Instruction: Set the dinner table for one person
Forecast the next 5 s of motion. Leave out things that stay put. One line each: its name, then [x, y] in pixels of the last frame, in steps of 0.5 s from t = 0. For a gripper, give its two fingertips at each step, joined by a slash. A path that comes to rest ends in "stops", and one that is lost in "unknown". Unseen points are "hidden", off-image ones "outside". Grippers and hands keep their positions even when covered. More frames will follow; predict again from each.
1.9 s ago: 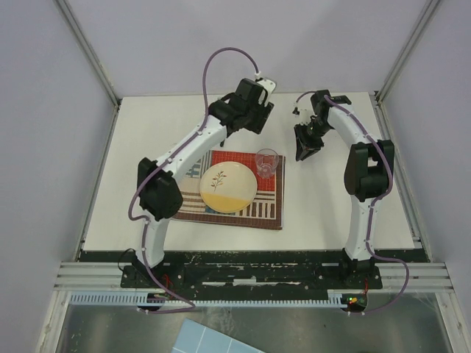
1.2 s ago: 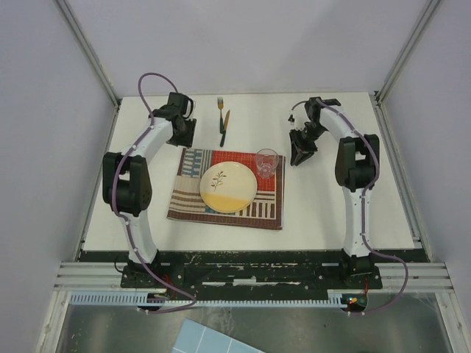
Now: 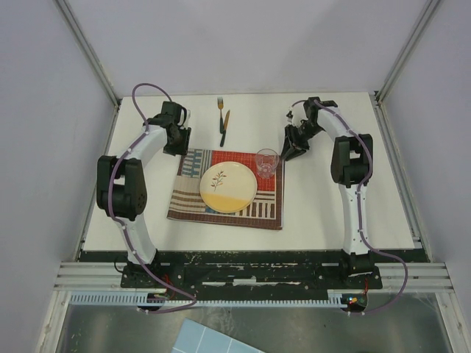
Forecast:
robot's left gripper: [176, 154]/[184, 155] [176, 154]/[184, 155] [176, 154]/[184, 155] [177, 154]/[185, 155] [177, 154]/[185, 155] [177, 154]/[184, 155] [175, 154]/[185, 156] [184, 127]/[196, 129] [205, 121]/[214, 122] [223, 121]/[233, 125] [211, 117]/[222, 120]
robot's right gripper: [282, 158]/[286, 159] [282, 156]/[287, 158] [280, 157]/[284, 159] [281, 161]/[281, 161] [279, 158]/[279, 158] [277, 156]/[277, 156] [277, 157]/[278, 157] [291, 148]/[295, 148] [310, 153]/[313, 152] [309, 158]/[312, 157] [310, 160]/[314, 159]

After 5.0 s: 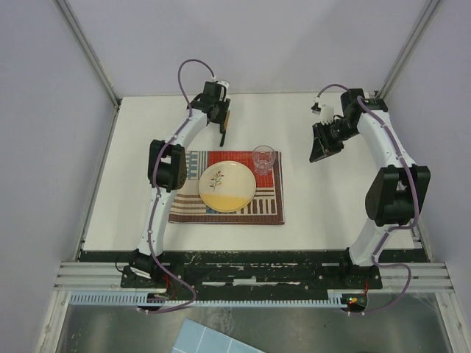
gold fork with green handle: [221, 115] [221, 115] [221, 115] [220, 115] [219, 115] [218, 115] [216, 117] [213, 118] [206, 112] [191, 139] [185, 148]
robot's left gripper: [211, 117]/[222, 120] [214, 120]/[225, 123] [212, 120]/[223, 123] [212, 121]/[222, 123] [213, 124]/[222, 125] [217, 127]/[220, 128] [217, 129]/[217, 129] [212, 132]/[212, 132] [206, 121]/[206, 121] [191, 156]/[191, 156] [186, 164]/[186, 164]

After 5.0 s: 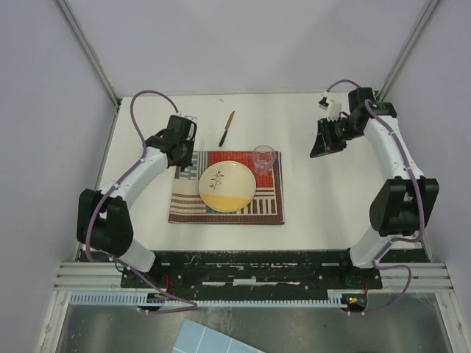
gold fork with green handle: [185, 148] [191, 169] [191, 175] stops
robot's left gripper: [185, 163]/[185, 163] [191, 184]/[191, 184] [190, 192]/[190, 192] [191, 191]/[191, 191] [189, 190]/[189, 190] [188, 192]/[192, 192] [185, 192]/[198, 192] [183, 159]/[196, 160] [202, 125]/[212, 125] [212, 127]/[222, 128] [201, 135]/[212, 136]
robot's right gripper: [311, 155]/[314, 155] [310, 154]/[313, 154] [311, 154]/[314, 154] [311, 155]/[313, 155] [310, 155]/[313, 155] [311, 155]/[313, 155] [311, 156]/[313, 155] [311, 154]/[313, 153] [310, 153]/[312, 153] [310, 154]/[312, 154] [302, 132]/[306, 132]

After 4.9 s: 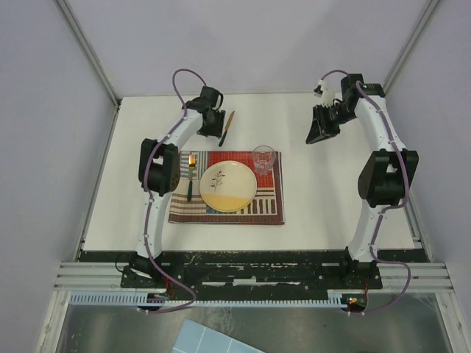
robot's left gripper: [207, 135]/[218, 136] [165, 120]/[178, 120] [149, 130]/[163, 131] [152, 133]/[166, 133] [155, 140]/[168, 141] [159, 147]/[171, 148] [160, 143]/[172, 144] [154, 151]/[166, 153] [151, 151]/[163, 153] [150, 148]/[163, 149] [152, 138]/[164, 139]
robot's right gripper: [306, 142]/[309, 142] [251, 137]/[257, 136] [230, 136]/[238, 133] [227, 137]/[235, 134] [222, 134]/[230, 130] [224, 139]/[231, 137] [224, 140]/[232, 138] [218, 130]/[227, 128] [220, 132]/[228, 130] [219, 133]/[227, 132] [229, 142]/[236, 138]

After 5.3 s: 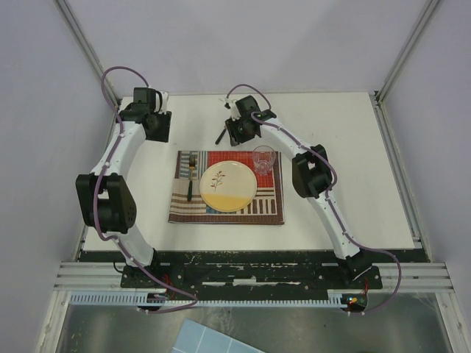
gold knife with green handle: [226, 128] [226, 128] [225, 128] [225, 129] [219, 130] [210, 132] [210, 132] [210, 132] [212, 132] [213, 132] [218, 127]
robot's left gripper: [153, 138]/[165, 139] [151, 136]/[163, 138] [147, 135]/[160, 137] [145, 133]/[157, 135] [144, 132]/[157, 134] [146, 131]/[159, 134] [145, 133]/[158, 135] [144, 132]/[158, 134] [143, 132]/[156, 134] [144, 132]/[157, 135] [147, 137]/[160, 140]
robot's right gripper: [232, 144]/[240, 141] [223, 134]/[231, 131] [215, 135]/[224, 131] [214, 135]/[222, 130] [224, 141]/[231, 136] [228, 137]/[236, 132] [224, 136]/[232, 130] [223, 139]/[231, 133] [222, 143]/[230, 137] [226, 142]/[226, 142] [231, 136]/[231, 136]

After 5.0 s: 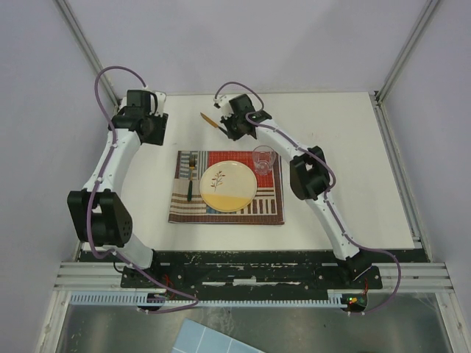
gold knife with green handle: [219, 126] [221, 105] [251, 127] [279, 149] [290, 183] [289, 199] [289, 198] [289, 193] [286, 188] [284, 186] [283, 185]
robot's left gripper: [147, 138]/[160, 140] [151, 143]/[164, 146] [157, 151]/[169, 153] [159, 151]/[171, 153] [160, 151]/[171, 153] [160, 152]/[171, 153] [157, 150]/[169, 151] [156, 151]/[168, 153] stops
robot's right gripper: [231, 135]/[231, 135] [236, 116]/[236, 116] [267, 118]/[267, 118] [299, 157]/[299, 157] [312, 189]/[312, 189] [311, 202]/[311, 202] [308, 200]/[308, 200] [306, 196]/[306, 196] [301, 191]/[301, 191] [299, 189]/[299, 189] [297, 189]/[297, 189]

